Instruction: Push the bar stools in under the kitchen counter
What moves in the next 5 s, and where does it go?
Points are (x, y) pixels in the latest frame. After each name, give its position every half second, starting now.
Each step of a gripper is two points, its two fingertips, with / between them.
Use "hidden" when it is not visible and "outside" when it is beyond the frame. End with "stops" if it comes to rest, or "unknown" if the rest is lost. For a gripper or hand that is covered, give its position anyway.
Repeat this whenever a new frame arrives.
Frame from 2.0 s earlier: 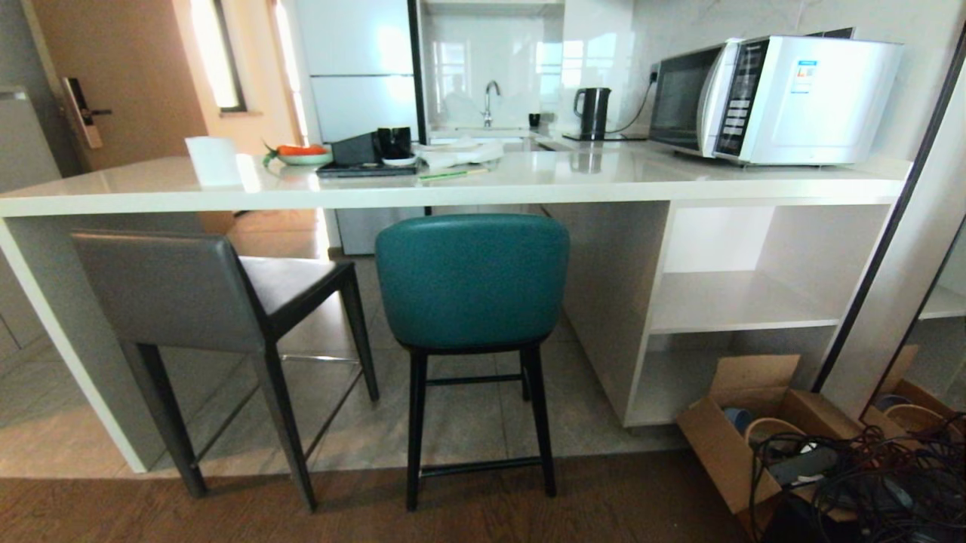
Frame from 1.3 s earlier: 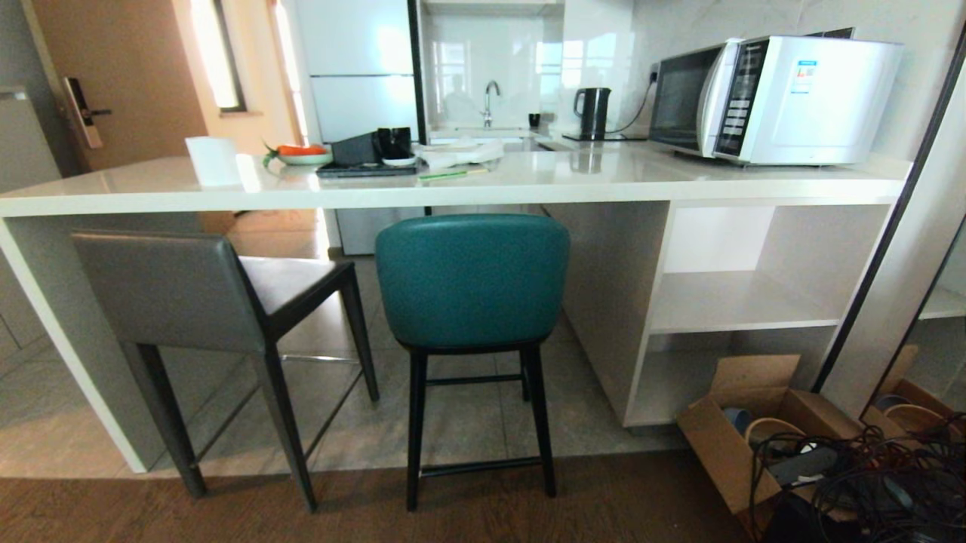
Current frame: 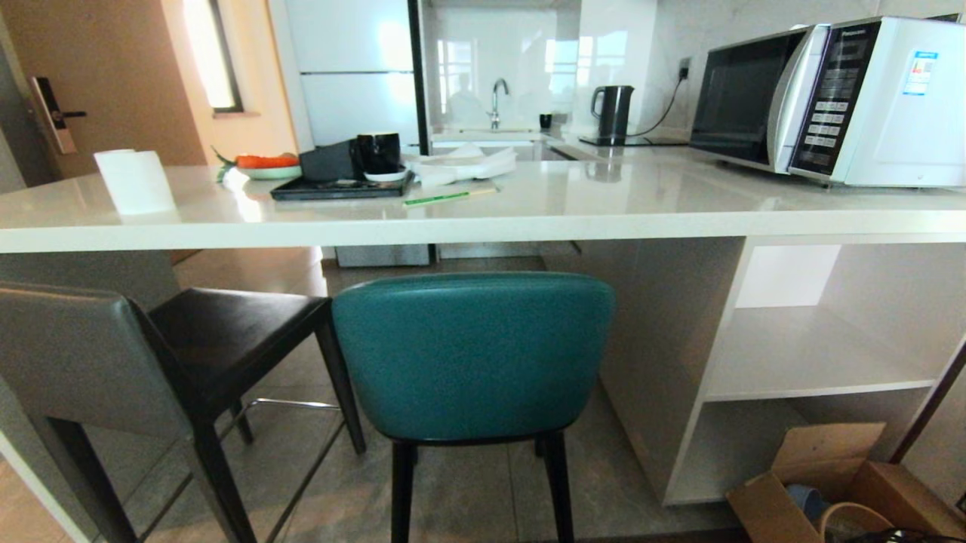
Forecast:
teal padded bar stool: (474, 386) (472, 416) (471, 434) stops
gray leather bar stool: (151, 386) (137, 409) (128, 422) stops
left gripper: outside outside outside outside outside outside (78, 461)/(85, 470) (173, 392)/(180, 401) (229, 391)/(235, 400) (286, 391)/(291, 400) (288, 390)/(293, 399)
right gripper: outside outside outside outside outside outside outside (819, 409)/(812, 419) (735, 391)/(730, 401) (652, 374)/(647, 383) (632, 373)/(627, 382)

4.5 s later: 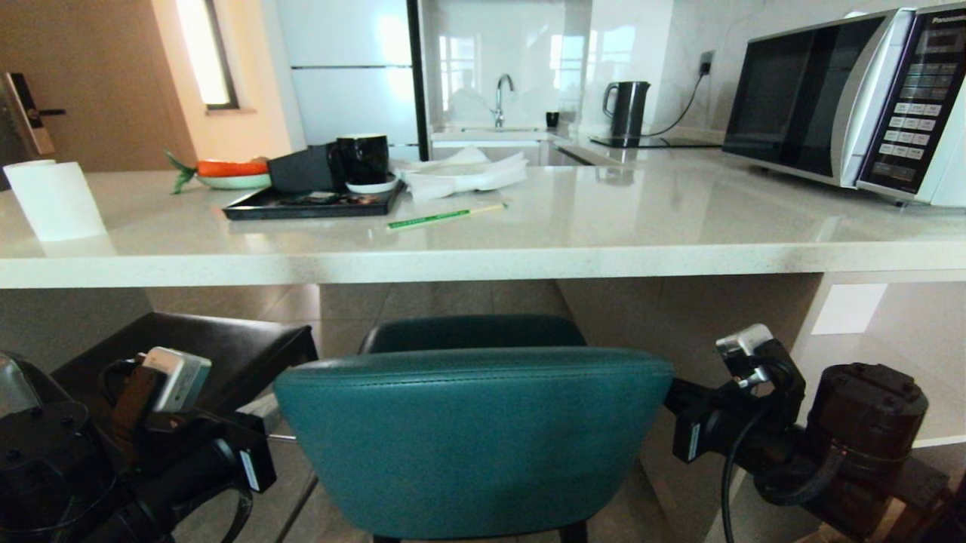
teal padded bar stool: (471, 434) (467, 434) (462, 432) (462, 427) (463, 413) (464, 407) (463, 410) (460, 422) (460, 429) stops
gray leather bar stool: (128, 422) (128, 422) (129, 422) (133, 415) (147, 394) (151, 386) (151, 386) (151, 386) (151, 386) (162, 374) (179, 356)
left gripper: (290, 391)/(294, 400) (288, 390)/(292, 399) (284, 389)/(288, 398) (285, 385)/(290, 394) (285, 389)/(290, 398) (289, 386)/(293, 395) (292, 378)/(297, 387) (295, 366)/(300, 375) (290, 374)/(295, 383) stops
right gripper: (646, 373)/(642, 382) (631, 373)/(627, 382) (626, 375)/(622, 384) (627, 374)/(622, 383) (627, 376)/(623, 385) (624, 373)/(620, 382) (620, 363)/(616, 372) (617, 350)/(612, 359) (621, 354)/(617, 363) stops

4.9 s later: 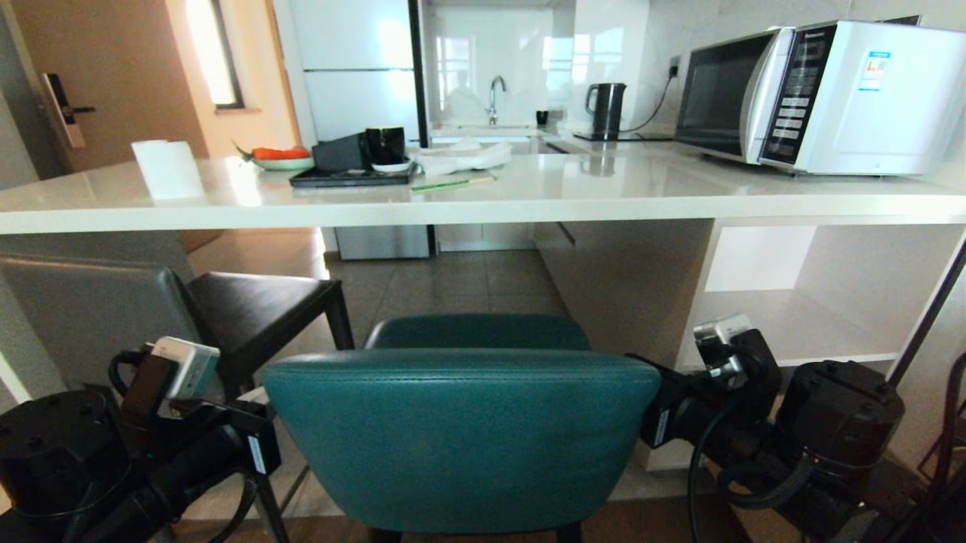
gray leather bar stool: (175, 359) (204, 338) (216, 335) stops
left gripper: (293, 379)/(297, 388) (293, 379)/(297, 388) (288, 386)/(293, 395) (290, 389)/(294, 398) (290, 389)/(295, 398) (266, 381)/(271, 390) (190, 354)/(196, 363) outside outside outside outside
right gripper: (625, 354)/(620, 363) (625, 355)/(620, 364) (625, 359)/(620, 368) (629, 363)/(625, 372) (629, 361)/(624, 370) (646, 359)/(641, 368) (697, 348)/(693, 357) outside outside outside outside

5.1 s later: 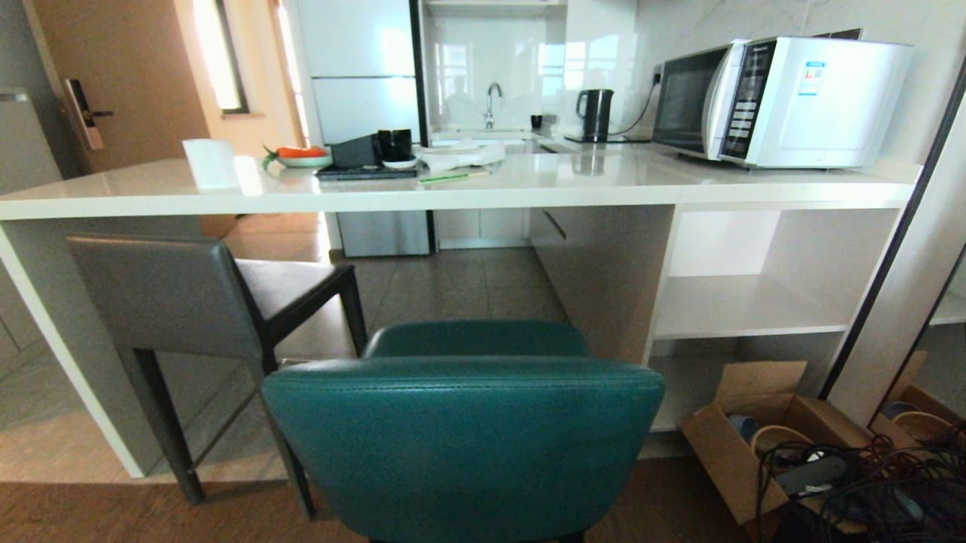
teal padded bar stool: (466, 439) (466, 439) (466, 439) (466, 439) (466, 439) (466, 439) (486, 435) (515, 428) (557, 423) (638, 421) (707, 421)
gray leather bar stool: (216, 335) (216, 335) (216, 335) (216, 335) (216, 335) (216, 335) (224, 333) (237, 331) (256, 328) (294, 326) (330, 325)

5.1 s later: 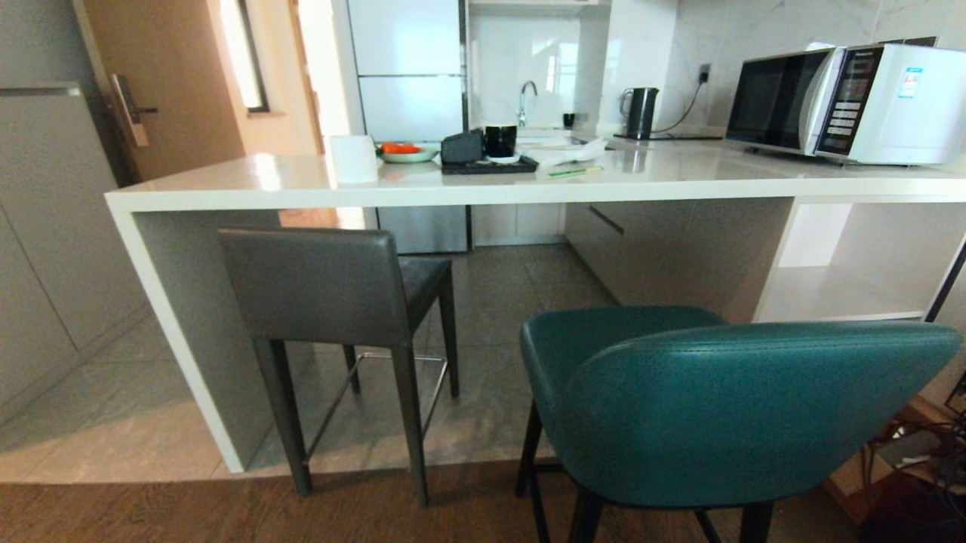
teal padded bar stool: (715, 421) (763, 421) (794, 421) (812, 417) (827, 413) (843, 424) (859, 440) (874, 456) (897, 482) (909, 496) (909, 496)
gray leather bar stool: (335, 324) (376, 324) (416, 324) (448, 324) (479, 324) (490, 339) (493, 359) (496, 379) (502, 412) (506, 428) (506, 428)

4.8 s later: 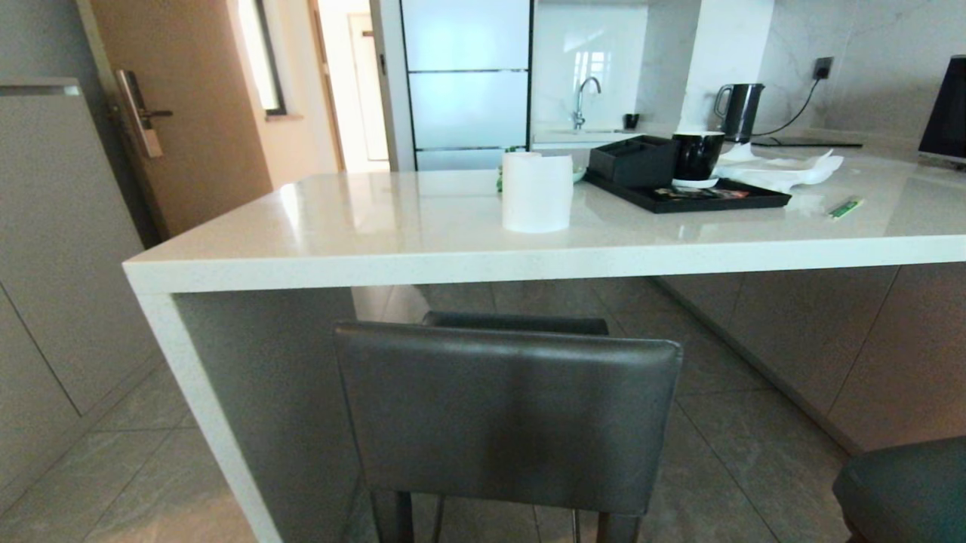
gray leather bar stool: (506, 428) (506, 428) (506, 428) (506, 428) (506, 428) (506, 428) (506, 428) (518, 432) (513, 441) (506, 444) (500, 448)
left gripper: outside (79, 451)/(88, 460) (155, 422)/(162, 431) (237, 392)/(243, 400) (311, 365)/(316, 372) (337, 363)/(341, 372) (362, 362)/(367, 371) (375, 377)/(379, 386) (360, 403)/(365, 412) (349, 401)/(353, 410) (341, 391)/(346, 400)
right gripper: outside outside outside outside (707, 352)/(701, 361) (691, 353)/(686, 362) (675, 354)/(670, 363) (673, 354)/(669, 363) (669, 356)/(665, 365) (665, 360)/(661, 369) (664, 363)/(660, 373)

